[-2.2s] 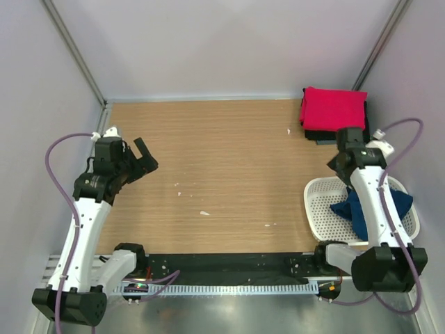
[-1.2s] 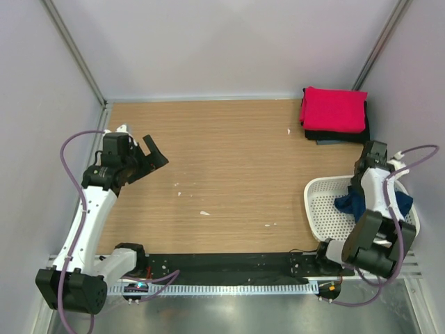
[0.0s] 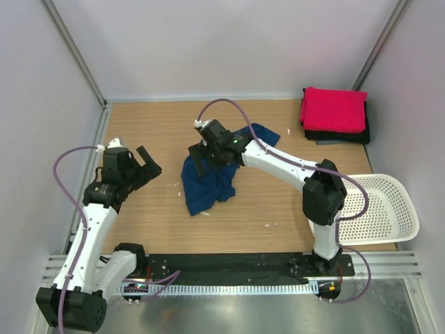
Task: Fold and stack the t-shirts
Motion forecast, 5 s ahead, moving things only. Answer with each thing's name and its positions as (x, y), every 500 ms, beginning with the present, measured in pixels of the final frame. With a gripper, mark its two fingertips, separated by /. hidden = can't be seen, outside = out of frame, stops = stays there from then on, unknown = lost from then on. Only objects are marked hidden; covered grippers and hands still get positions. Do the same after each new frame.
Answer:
blue t-shirt with cartoon print: (220, 165) (220, 165) (218, 164) (205, 166) (182, 176) (182, 176) (183, 176) (186, 166) (191, 127) (194, 187) (196, 187)
robot's left gripper: (139, 181)/(160, 168) (192, 190)/(211, 189) (213, 192)/(215, 192) (147, 155)/(148, 155) (134, 212)/(134, 212) (128, 203)/(128, 203) (128, 199)/(128, 199) (128, 160)/(128, 159) (86, 118)/(86, 118) (127, 179)/(132, 176) (150, 199)/(168, 185)
robot's right gripper: (200, 171)/(221, 162) (262, 142)/(284, 145) (257, 158)/(279, 161) (220, 176)/(241, 171) (213, 177)/(233, 171) (209, 169)/(224, 165) (217, 175)/(218, 175) (232, 149)/(232, 149) (303, 78)/(303, 78) (272, 155)/(272, 155) (271, 151)/(271, 151)

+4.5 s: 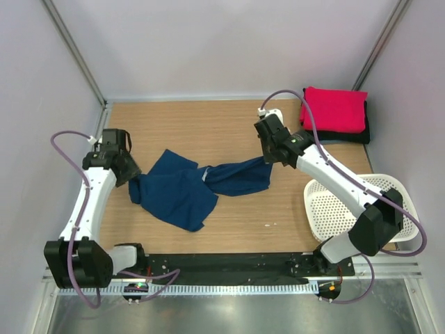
blue t-shirt with cartoon print: (194, 187) (196, 187) (196, 186) (196, 186) (199, 178) (209, 145) (193, 164) (194, 185) (199, 196) (204, 200) (204, 200)
robot's left gripper: (126, 181)/(136, 174) (153, 202)/(171, 189) (185, 221)/(204, 217) (191, 225)/(204, 224) (199, 193)/(200, 193) (134, 113)/(134, 113) (76, 112)/(77, 112) (146, 148)/(146, 148) (133, 171)/(134, 171) (131, 188)/(131, 188) (131, 189)/(132, 189)
robot's right gripper: (272, 155)/(272, 155) (271, 152)/(271, 152) (272, 152)/(272, 152) (274, 153)/(274, 153) (276, 143)/(276, 143) (305, 94)/(305, 94) (325, 108)/(325, 108) (286, 192)/(286, 192) (260, 208)/(282, 204) (223, 177)/(242, 173) (213, 178)/(221, 177)

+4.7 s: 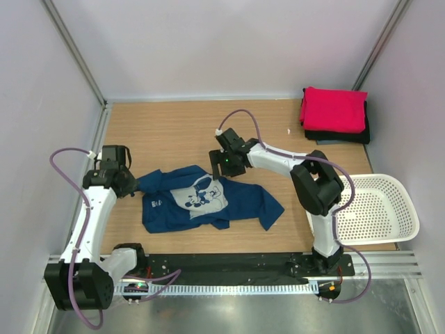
blue t-shirt with cartoon print: (204, 200) (204, 200) (198, 139) (200, 154) (203, 171) (204, 181) (204, 181) (201, 170) (180, 144) (157, 139) (173, 163)
robot's left gripper: (131, 189)/(132, 189) (131, 182)/(131, 182) (102, 127)/(102, 127) (127, 174)/(128, 174) (133, 186)/(134, 185) (134, 186)/(134, 185) (135, 185)/(135, 185) (126, 178)/(127, 178) (71, 118)/(71, 118) (18, 112)/(18, 112) (50, 92)/(51, 92)
robot's right gripper: (214, 179)/(230, 176) (220, 171)/(220, 171) (246, 140)/(246, 140) (251, 221)/(267, 213) (220, 165)/(234, 162) (221, 156)/(233, 153) (221, 159)/(228, 157) (231, 149)/(231, 149) (257, 93)/(257, 93) (300, 75)/(300, 75) (303, 91)/(303, 91)

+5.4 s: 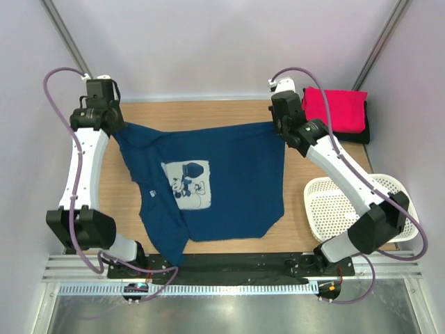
blue t-shirt with cartoon print: (203, 182) (200, 127) (203, 127) (210, 169) (213, 187) (216, 183) (218, 182) (218, 181) (218, 181) (217, 184) (214, 188)
robot's left gripper: (114, 125)/(114, 125) (96, 80)/(97, 80) (70, 107)/(70, 107) (80, 114)/(81, 114) (131, 135)/(132, 135) (142, 129)/(143, 129) (135, 122)/(155, 114) (156, 173)/(175, 162) (168, 196)/(176, 190) (164, 197)/(170, 190) (147, 208)/(156, 202)
robot's right gripper: (286, 120)/(286, 120) (300, 70)/(301, 70) (344, 82)/(344, 82) (345, 90)/(345, 90) (298, 135)/(298, 135) (290, 126)/(290, 126) (291, 122)/(291, 122) (274, 128)/(293, 127) (239, 159)/(258, 157) (256, 184)/(276, 185) (266, 196)/(287, 198)

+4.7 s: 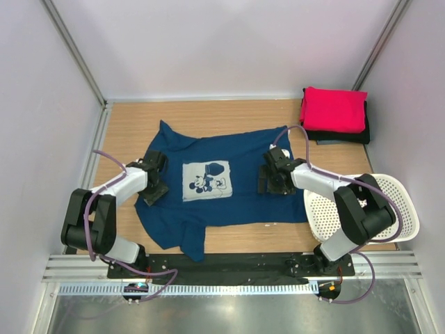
robot's left gripper: (153, 204)/(161, 197) (150, 173)/(161, 166) (160, 153)/(169, 147) (165, 151)/(169, 148) (167, 128)/(167, 127) (171, 123)/(182, 113) (161, 131)/(174, 119) (166, 126)/(177, 115) (168, 130)/(178, 118) (162, 131)/(172, 119) (162, 129)/(171, 117)
robot's right gripper: (263, 192)/(283, 193) (260, 175)/(281, 177) (257, 159)/(278, 160) (261, 163)/(282, 164) (263, 164)/(284, 165) (264, 167)/(284, 168) (258, 162)/(278, 161) stops

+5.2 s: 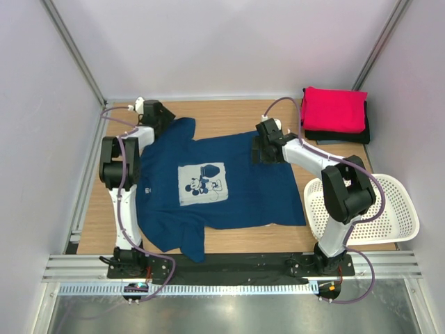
robot's left gripper: (164, 125)/(172, 114) (170, 113)/(177, 103) (162, 117)/(170, 107) (161, 130)/(169, 121) (163, 128)/(169, 121) (165, 127)/(169, 121) (165, 125)/(168, 120) (166, 124)/(166, 124) (165, 122)/(165, 122) (165, 126)/(166, 126) (163, 126)/(163, 126)
robot's right gripper: (257, 162)/(276, 161) (257, 161)/(277, 161) (257, 161)/(277, 161) (258, 161)/(278, 160) (258, 161)/(278, 161) (259, 161)/(278, 161) (259, 161)/(278, 160) (262, 146)/(282, 148) (277, 123)/(294, 128) (273, 132)/(284, 135) (280, 157)/(281, 158)

